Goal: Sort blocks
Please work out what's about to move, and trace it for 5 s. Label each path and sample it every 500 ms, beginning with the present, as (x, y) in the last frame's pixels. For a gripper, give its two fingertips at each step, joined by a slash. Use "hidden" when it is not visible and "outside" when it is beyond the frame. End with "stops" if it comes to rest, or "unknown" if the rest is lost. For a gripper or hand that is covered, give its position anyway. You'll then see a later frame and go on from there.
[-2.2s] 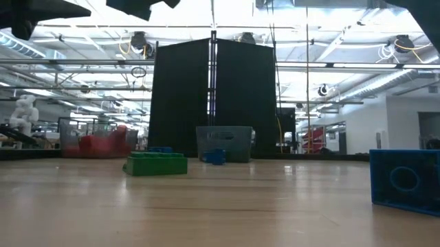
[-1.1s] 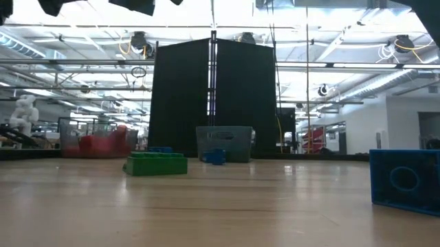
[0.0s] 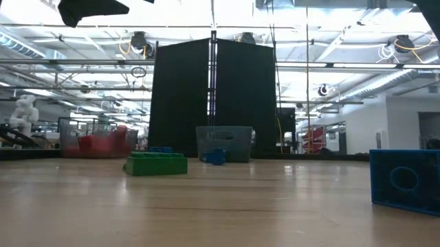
robot's left gripper: (130, 10)/outside outside (144, 0)/outside (148, 1)/outside (146, 3)/outside (80, 20)/(75, 9) outside outside outside outside outside
robot's right gripper: outside outside outside outside (142, 4)/outside (226, 42)/(226, 31) (224, 48)/(225, 40) (203, 80)/(203, 74) (167, 116)/(172, 114) (145, 131)/(153, 131) (157, 156)/(166, 154)

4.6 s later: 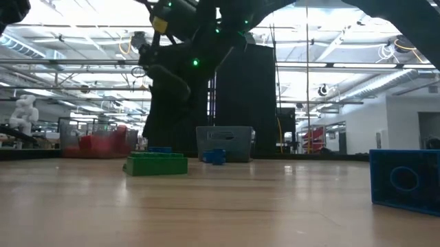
blue rectangular block: (160, 152) (170, 153) hidden (171, 152) hidden hidden hidden hidden hidden hidden hidden
robot's left gripper: outside outside outside outside outside outside outside (87, 11)/outside (123, 25)/(123, 40) (139, 1)/(136, 27) outside
robot's right gripper: (143, 134)/(152, 134) (157, 156)/(166, 155) (166, 155)/(166, 155) (168, 132)/(169, 131) (166, 125)/(169, 125) (162, 155)/(170, 149) (172, 157)/(174, 154) (171, 117)/(172, 114) outside outside outside

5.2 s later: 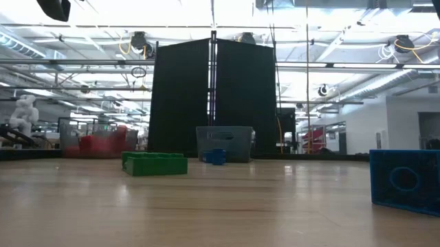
robot's right gripper: outside outside outside outside outside (192, 1)/(187, 21) (227, 21)/(218, 39) stops

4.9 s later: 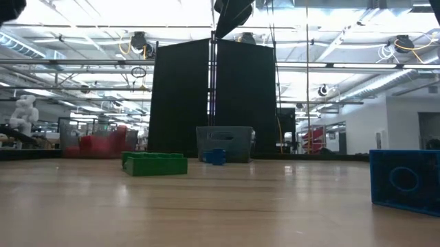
small blue block: (219, 157) (219, 157) (219, 157) (220, 157) (221, 157) (221, 157) (222, 157) (194, 106) hidden hidden hidden
robot's left gripper: outside outside outside outside outside outside outside (59, 29)/(36, 10) outside outside outside
robot's right gripper: (226, 20)/(217, 38) (225, 19)/(217, 38) (209, 21)/(201, 37) (208, 126)/(205, 125) (215, 163)/(213, 159) (223, 162)/(221, 158) (223, 160)/(221, 157) (201, 123)/(198, 121) outside outside outside

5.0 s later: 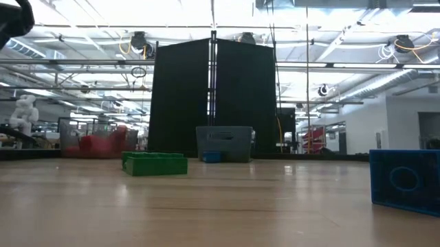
robot's left gripper: outside outside outside outside outside outside outside (15, 16)/outside outside outside outside
robot's right gripper: outside outside outside outside outside outside outside outside outside (196, 43)/(196, 45) (200, 117)/(201, 114)

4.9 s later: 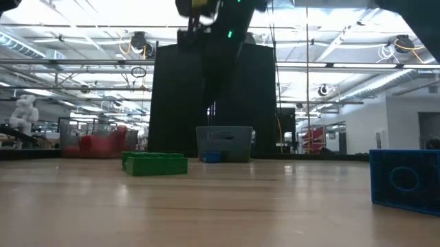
small blue block: (212, 157) (212, 157) (212, 157) (211, 157) (208, 158) (207, 158) (206, 158) (206, 157) (209, 157) (216, 158) (205, 131)
robot's right gripper: (203, 108)/(202, 107) (196, 130)/(198, 127) (193, 134)/(193, 134) (204, 150)/(204, 150) (209, 155)/(209, 155) (197, 133)/(197, 133) (203, 131)/(199, 129) (207, 147)/(198, 141) (211, 161)/(202, 154) (216, 169)/(212, 167) (201, 140)/(197, 138)

